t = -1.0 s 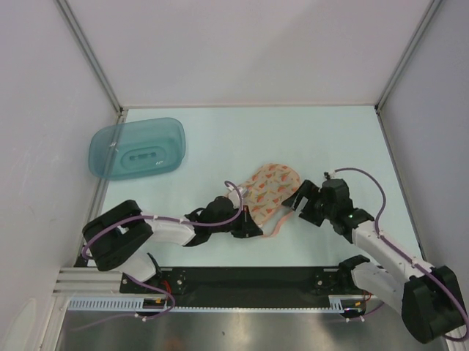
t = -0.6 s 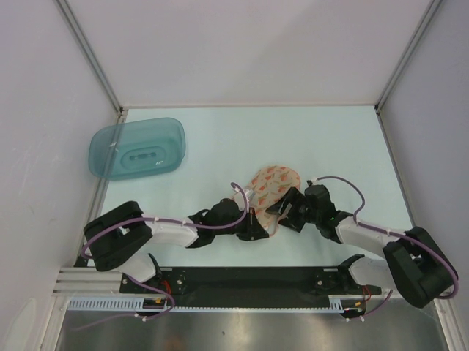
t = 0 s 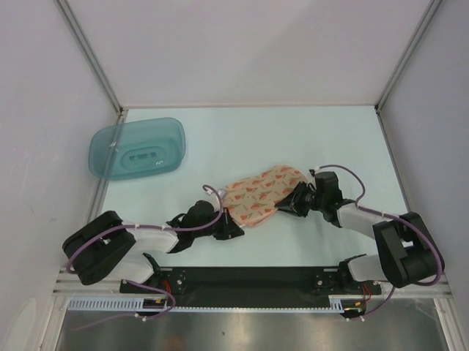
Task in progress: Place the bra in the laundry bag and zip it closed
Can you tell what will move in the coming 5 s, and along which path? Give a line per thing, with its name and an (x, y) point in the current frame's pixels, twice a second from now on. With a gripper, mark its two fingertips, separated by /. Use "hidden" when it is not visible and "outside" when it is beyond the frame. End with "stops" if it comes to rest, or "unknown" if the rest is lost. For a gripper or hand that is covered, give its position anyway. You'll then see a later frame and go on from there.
orange patterned laundry bag: (261, 195) (263, 191) (272, 190) (274, 190) (264, 188) (251, 187) (251, 190) (251, 192) (247, 188) (249, 186) (251, 186)
robot's left gripper: (244, 232)/(244, 232) (256, 228)/(256, 228) (270, 233)/(270, 233) (270, 233)/(270, 233) (249, 231)/(249, 231) (267, 233)/(267, 233) (273, 238)/(273, 238) (244, 228)/(244, 228) (246, 232)/(248, 232) (247, 226)/(258, 231) (252, 216)/(260, 221)
robot's right gripper: (276, 205)/(278, 207) (274, 205)/(287, 216) (273, 209)/(283, 221) (276, 212)/(276, 212) (273, 198)/(274, 199) (279, 201)/(294, 212) (270, 211)/(276, 217) (275, 211)/(276, 212) (272, 205)/(273, 206) stops

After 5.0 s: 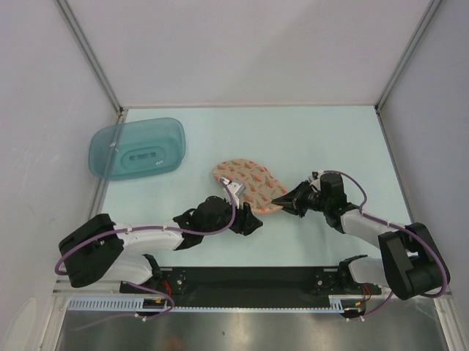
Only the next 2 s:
robot's left gripper: (252, 217)/(262, 222) (253, 216)/(253, 216) (238, 213)/(238, 213) (231, 212)/(240, 215) (222, 215)/(227, 224)
robot's right gripper: (273, 202)/(273, 203) (273, 202)/(274, 203) (275, 204)/(275, 205) (272, 195)/(280, 205) (293, 190)/(314, 198)

